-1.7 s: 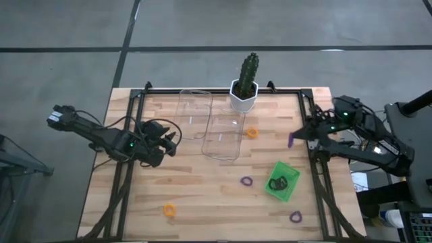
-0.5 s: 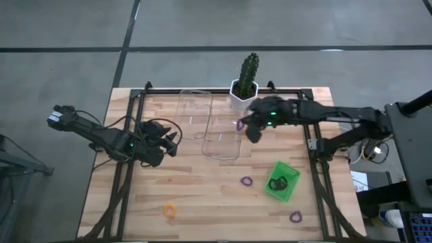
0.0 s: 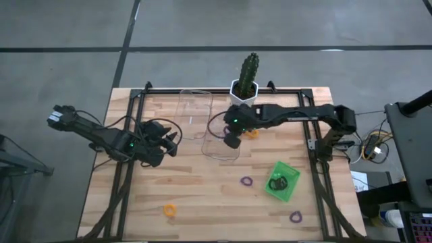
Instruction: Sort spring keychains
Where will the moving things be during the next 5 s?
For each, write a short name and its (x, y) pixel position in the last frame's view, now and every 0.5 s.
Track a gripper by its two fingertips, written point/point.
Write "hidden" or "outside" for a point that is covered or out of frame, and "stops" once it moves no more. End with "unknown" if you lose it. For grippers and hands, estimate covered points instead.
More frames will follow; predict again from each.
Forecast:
robot's right gripper: (228, 128)/(228, 128) (229, 134)/(229, 133) (229, 135)/(230, 133) (232, 147)/(233, 143) (252, 166)/(251, 163) (253, 176)/(252, 172) (252, 185)/(250, 178) (247, 185)/(246, 179) (246, 189)/(245, 182) stops

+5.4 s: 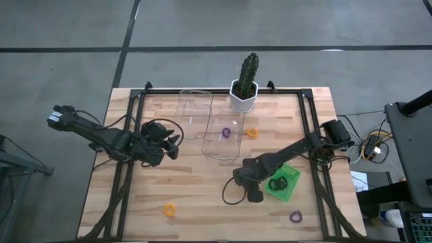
purple spring keychain: hidden hidden (237, 200) (237, 217) (236, 211) (229, 182) (221, 154) (217, 136) hidden hidden hidden
robot's right gripper: (247, 188)/(246, 184) (244, 185)/(244, 185) (238, 205)/(238, 205) (247, 222)/(247, 222) (247, 224)/(246, 224) (223, 178)/(223, 178) (221, 141)/(221, 141) (218, 139)/(218, 139) (223, 134)/(223, 134) (224, 137)/(224, 137) (226, 141)/(226, 141)

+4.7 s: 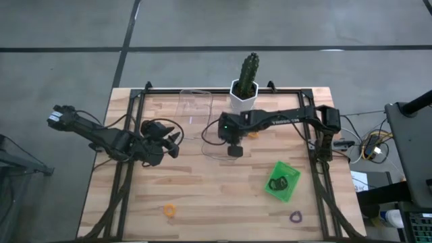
robot's right gripper: (226, 141)/(226, 140) (226, 142)/(226, 140) (225, 142)/(225, 138) (253, 170)/(253, 165) (280, 205)/(281, 199) (297, 220)/(301, 215) (295, 228)/(299, 224) (295, 228)/(298, 223) (293, 227)/(297, 222) stops

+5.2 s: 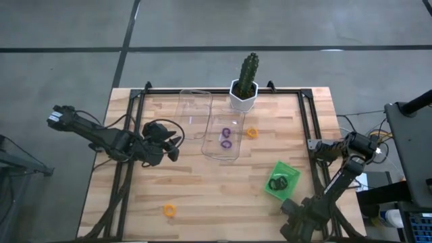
purple spring keychain: hidden hidden hidden (257, 221) hidden hidden hidden hidden hidden (217, 143) (217, 143)
robot's right gripper: (294, 225)/(294, 224) (294, 233)/(294, 233) (274, 238)/(274, 238) (237, 201)/(237, 201) (220, 138)/(220, 138) (220, 134)/(220, 134) (220, 143)/(220, 143) (219, 145)/(221, 142) (220, 144)/(223, 139) (247, 143)/(249, 139) (253, 138)/(256, 136)

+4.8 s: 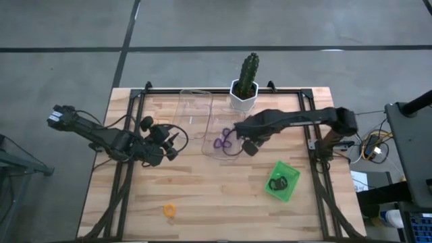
purple spring keychain: (226, 133) (226, 133) (226, 133) (226, 133) (226, 133) (229, 133) (232, 133) (236, 134) stops
purple spring keychain: (217, 143) (217, 143) (217, 143) (217, 143) (217, 143) (220, 144) (223, 144) (229, 148) stops
robot's right gripper: (258, 140)/(261, 136) (256, 132)/(260, 130) (255, 135)/(259, 133) (254, 131)/(258, 130) (256, 131)/(260, 130) (256, 131)/(260, 130) (257, 133)/(261, 132) (257, 133)/(261, 132) (254, 132)/(258, 131) (254, 130)/(258, 129) (259, 134)/(263, 133)

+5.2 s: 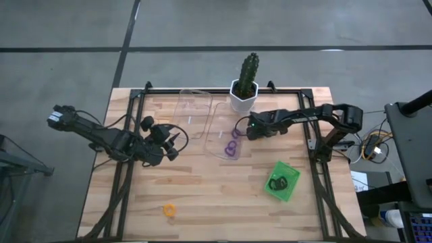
orange spring keychain: hidden hidden hidden hidden hidden (238, 134) (226, 140) (203, 148) (200, 151) (203, 158) (203, 158)
robot's left gripper: (175, 126)/(179, 132) (175, 126)/(179, 132) (175, 126)/(179, 132) (175, 126)/(179, 132) (175, 126)/(179, 132) (179, 126)/(184, 132) (194, 140)/(197, 147) (197, 146)/(198, 153) (192, 145)/(193, 153) (196, 148)/(196, 157) (196, 150)/(196, 159)
robot's right gripper: (260, 134)/(264, 133) (262, 135)/(266, 134) (265, 136)/(269, 135) (267, 137)/(268, 136) (264, 136)/(264, 136) (246, 130)/(246, 130) (225, 138)/(225, 138) (203, 146)/(203, 146) (202, 148)/(202, 148) (203, 158)/(203, 158) (203, 156)/(203, 155)

